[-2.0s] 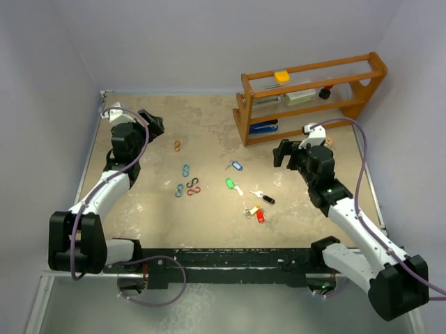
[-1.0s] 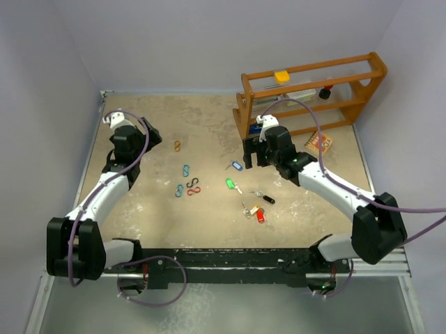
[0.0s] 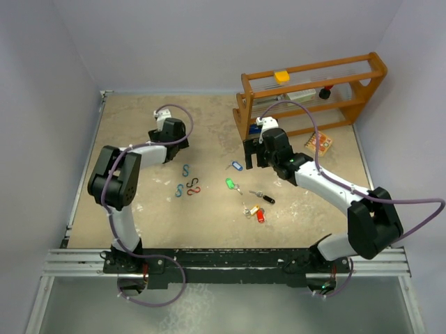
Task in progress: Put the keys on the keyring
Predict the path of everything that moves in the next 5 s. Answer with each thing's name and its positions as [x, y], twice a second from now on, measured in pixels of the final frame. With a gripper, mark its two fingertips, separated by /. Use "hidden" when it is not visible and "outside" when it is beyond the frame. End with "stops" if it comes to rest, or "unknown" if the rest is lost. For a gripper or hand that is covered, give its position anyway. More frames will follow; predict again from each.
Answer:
robot's left gripper: [162, 147]/[180, 141] [165, 147]/[181, 143] [168, 145]/[182, 143] [170, 144]/[180, 143] [175, 144]/[177, 144] [176, 143]/[177, 143] [191, 144]/[193, 144] [214, 150]/[215, 151] [228, 153]/[229, 153] [232, 155]/[233, 155] [230, 156]/[231, 156]
robot's right gripper: [246, 159]/[268, 153] [246, 159]/[268, 154] [247, 160]/[269, 155] [246, 160]/[268, 155] [246, 160]/[268, 155] [246, 160]/[268, 155] [247, 159]/[269, 155] [253, 158]/[276, 155] [256, 157]/[280, 155] [259, 159]/[283, 156] [261, 159]/[285, 157]

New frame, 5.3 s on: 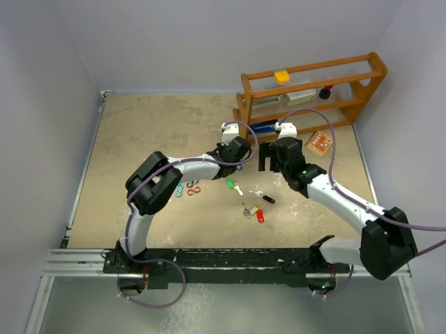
robot's left gripper: [229, 156]/[231, 156] [231, 158]/[232, 158] [231, 157]/[232, 157] [232, 158]/[233, 158] [232, 157]/[233, 157] [232, 155]/[233, 156] [230, 154]/[231, 155] [221, 149]/[222, 149] [205, 120]/[207, 119] [217, 144]/[218, 144] [224, 148]/[226, 148]

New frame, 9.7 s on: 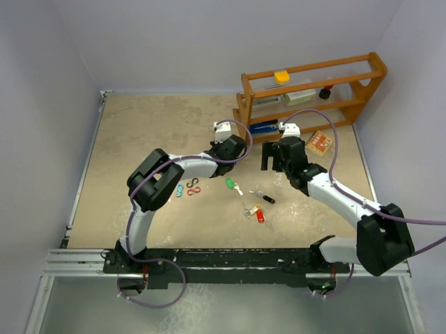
key with blue tag: [232, 163] hidden hidden hidden hidden hidden [192, 142] hidden hidden [181, 145] [184, 143]
robot's left gripper: [222, 151]/[223, 151] [221, 151]/[222, 150] [219, 148]/[220, 148] [210, 134]/[211, 134] [194, 133]/[195, 132] [188, 129]/[191, 128] [179, 132]/[183, 129] [170, 136]/[185, 127] [174, 132]/[181, 128] [177, 130]/[178, 129] [179, 130]/[180, 129]

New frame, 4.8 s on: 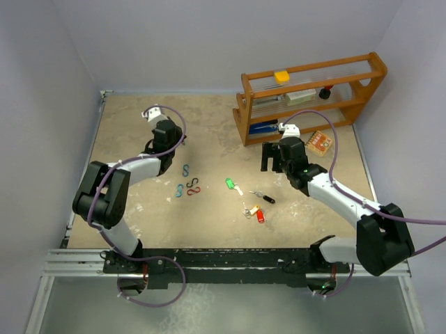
orange S-shaped clip: hidden [184, 139] [183, 139] [184, 138] hidden hidden [195, 133] stops
key with blue tag: [183, 143] [184, 145] [186, 144] [189, 142] [181, 145] [189, 141] [196, 140] [198, 141] stops
robot's left gripper: [177, 130]/[180, 128] [178, 132]/[179, 131] [178, 132]/[179, 131] [179, 132]/[180, 132] [176, 135]/[185, 130] [184, 129]/[196, 123] [192, 131]/[202, 122] [193, 129]/[200, 118] [195, 132]/[202, 120] stops
robot's right gripper: [263, 160]/[286, 159] [263, 160]/[286, 159] [263, 160]/[286, 159] [263, 160]/[286, 159] [263, 160]/[286, 159] [257, 160]/[278, 157] [226, 156]/[240, 151] [201, 148]/[212, 142] [199, 140]/[209, 134] [197, 138]/[206, 134] [197, 134]/[203, 131]

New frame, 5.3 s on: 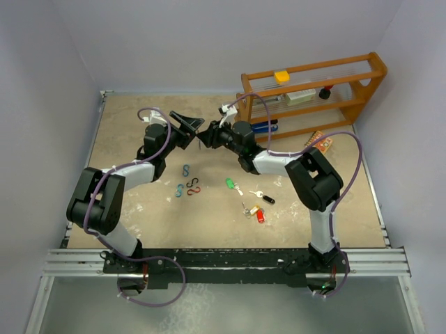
robot's left gripper: [196, 132]/[203, 120] [196, 133]/[203, 120] [197, 138]/[203, 124] [176, 132]/[182, 117] [172, 132]/[178, 117] [168, 142]/[177, 128] [177, 149]/[193, 141] [176, 163]/[194, 159] [180, 169]/[197, 167] [180, 171]/[195, 169] [181, 171]/[192, 169]
robot's right gripper: [197, 135]/[202, 133] [200, 133]/[200, 133] [207, 130]/[207, 130] [205, 132]/[205, 132] [190, 132]/[199, 128] [204, 136]/[219, 132] [222, 146]/[241, 141] [236, 159]/[257, 154] [242, 158]/[263, 154] stops

